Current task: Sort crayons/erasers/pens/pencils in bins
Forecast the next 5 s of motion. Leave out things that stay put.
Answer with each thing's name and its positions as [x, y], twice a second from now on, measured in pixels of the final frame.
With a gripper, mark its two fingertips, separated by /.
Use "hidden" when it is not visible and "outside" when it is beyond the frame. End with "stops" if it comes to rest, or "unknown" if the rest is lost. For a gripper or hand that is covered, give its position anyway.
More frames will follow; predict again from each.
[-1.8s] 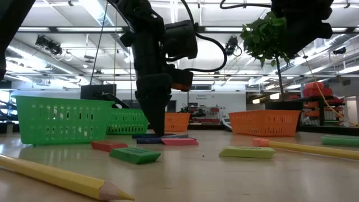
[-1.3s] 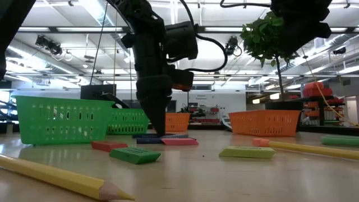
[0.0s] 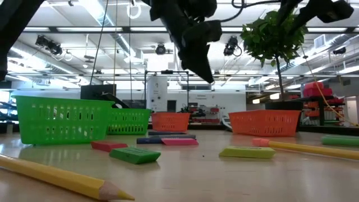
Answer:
dark blue crayon: [167, 134] [169, 133] [170, 133] [170, 133] [170, 132] [171, 132] [175, 132] [198, 125] [229, 129] [236, 136] [236, 137]
robot's left gripper: [212, 82]/[213, 81] [182, 126]/[182, 126] [189, 120]/[189, 119] [175, 126]/[173, 125] [167, 136]/[165, 137] [170, 136]/[169, 137] [174, 136]/[174, 136] [193, 124]/[193, 124] [230, 77]/[230, 77] [225, 92]/[224, 89] [224, 128]/[222, 127]
robot's right gripper: [278, 27]/[288, 34] [280, 26]/[289, 34] [289, 23]/[297, 32] [294, 22]/[301, 31] [299, 25]/[306, 34] [310, 19]/[317, 29] [312, 7]/[317, 18] outside/[314, 11] outside outside/[304, 1] outside/[311, 4]

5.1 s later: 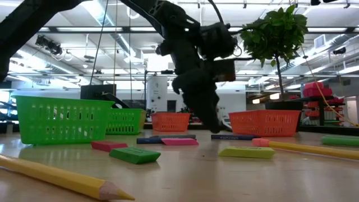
dark blue crayon: [236, 137] [236, 137] [236, 137] [236, 137] [235, 137] [236, 137] [252, 117] [265, 97] [260, 107] hidden hidden
robot's left gripper: [219, 132]/[217, 131] [223, 142]/[221, 143] [218, 148]/[218, 148] [219, 148]/[219, 148] [209, 154]/[208, 155] [208, 154]/[207, 155] [245, 103]/[246, 103] [254, 95]/[255, 95] [250, 106]/[251, 107] [224, 85]/[227, 82] [212, 19]/[213, 17]
robot's right gripper: outside/[315, 2] outside outside outside outside/[318, 0] outside/[316, 1] outside outside outside outside/[303, 0] [273, 19]/[280, 28]

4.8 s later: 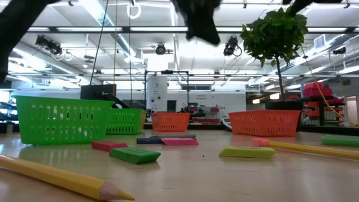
gray crayon: [173, 137] [173, 137] [173, 137] [173, 137] [173, 137] [173, 137] [174, 137] [188, 98] [254, 90] [265, 108] hidden
robot's left gripper: [219, 44]/[220, 42] outside outside outside outside outside outside stops
robot's right gripper: [286, 5]/[292, 14] [257, 38]/[265, 46] [182, 66]/[186, 73] [179, 109]/[178, 112] [186, 136]/[182, 135] [186, 139]/[184, 139] [187, 140]/[187, 140] [198, 99]/[198, 99] [258, 89]/[259, 90] [269, 107]/[270, 108] [257, 103]/[263, 105]

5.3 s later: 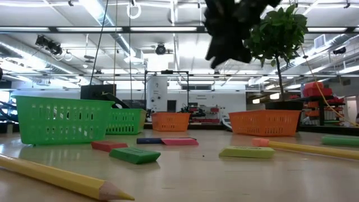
dark blue pen: [167, 141] [167, 141] [167, 141] [167, 141] [164, 141] [163, 141] [165, 142] [175, 131] [219, 84] [259, 96] [268, 104]
robot's right gripper: [209, 60]/[213, 67] [146, 69]/[153, 77] [145, 100]/[149, 104] [143, 99]/[147, 104] [149, 116]/[152, 118] [150, 140]/[153, 140] [160, 152]/[160, 151] [159, 136]/[160, 136] [206, 86]/[207, 86] [252, 96]/[253, 96] [253, 111]/[254, 111]

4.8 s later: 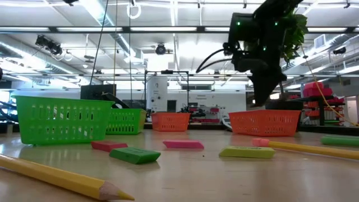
robot's left gripper: outside outside [118, 7]/[120, 4] outside outside [185, 39]/[189, 16] [181, 83]/[179, 65] [189, 110]/[186, 101] [180, 131]/[175, 129] [175, 142]/[171, 143] [181, 140]/[181, 140]
robot's right gripper: [259, 105]/[259, 105] [257, 115]/[261, 116] [234, 82]/[237, 88] [226, 53]/[230, 62] [235, 1]/[241, 12] outside outside outside outside outside outside

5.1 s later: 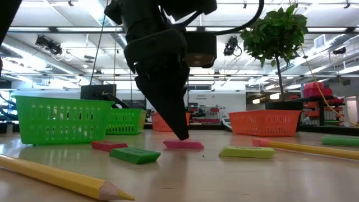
pink eraser: [183, 144] [183, 144] [184, 144] [188, 135] [196, 98] [184, 99] [172, 99] hidden hidden hidden hidden
robot's left gripper: [183, 139]/[184, 139] [184, 149]/[184, 153] [188, 148]/[189, 151] [192, 142]/[193, 143] [202, 86]/[204, 85] [173, 96]/[174, 96] [171, 97]/[171, 97] [168, 100]/[170, 100] [183, 82]/[183, 77] [232, 4]/outside [268, 19]/outside

